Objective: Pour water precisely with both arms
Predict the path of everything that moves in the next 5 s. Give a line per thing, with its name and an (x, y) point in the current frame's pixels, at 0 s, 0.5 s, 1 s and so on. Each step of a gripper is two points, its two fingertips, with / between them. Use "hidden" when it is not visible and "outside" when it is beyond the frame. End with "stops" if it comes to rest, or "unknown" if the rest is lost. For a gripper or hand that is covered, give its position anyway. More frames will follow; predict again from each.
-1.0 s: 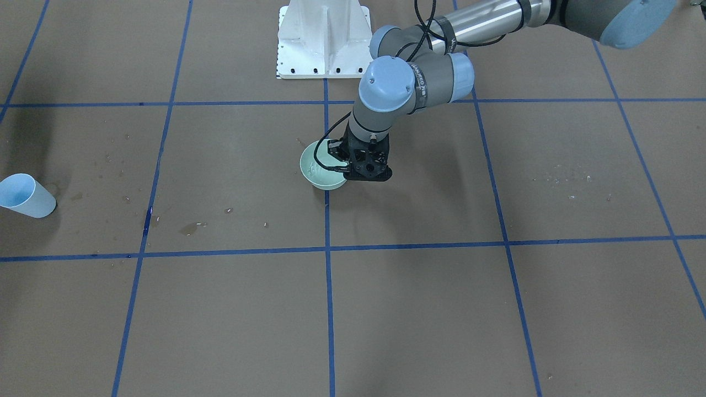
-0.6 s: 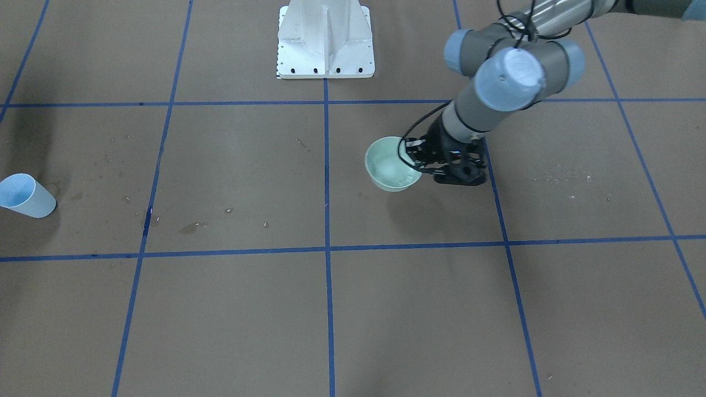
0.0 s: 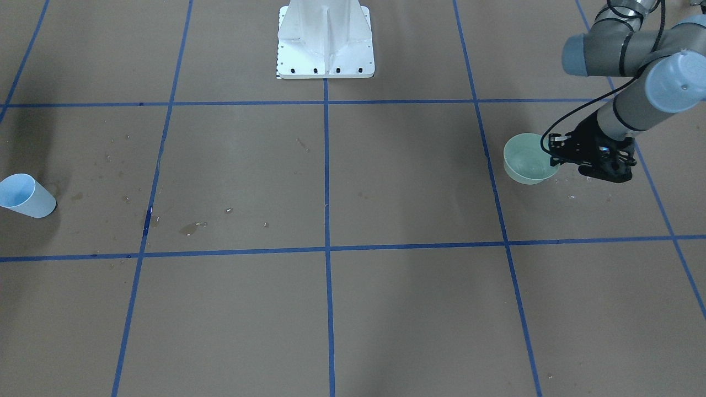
pale green bowl: (531, 159) (566, 167) (591, 173) stops
robot's left gripper: (551, 165)/(550, 165) (606, 174)/(605, 174) (617, 176)/(613, 175) (658, 180)/(620, 173) outside/(677, 176) outside outside outside outside outside outside

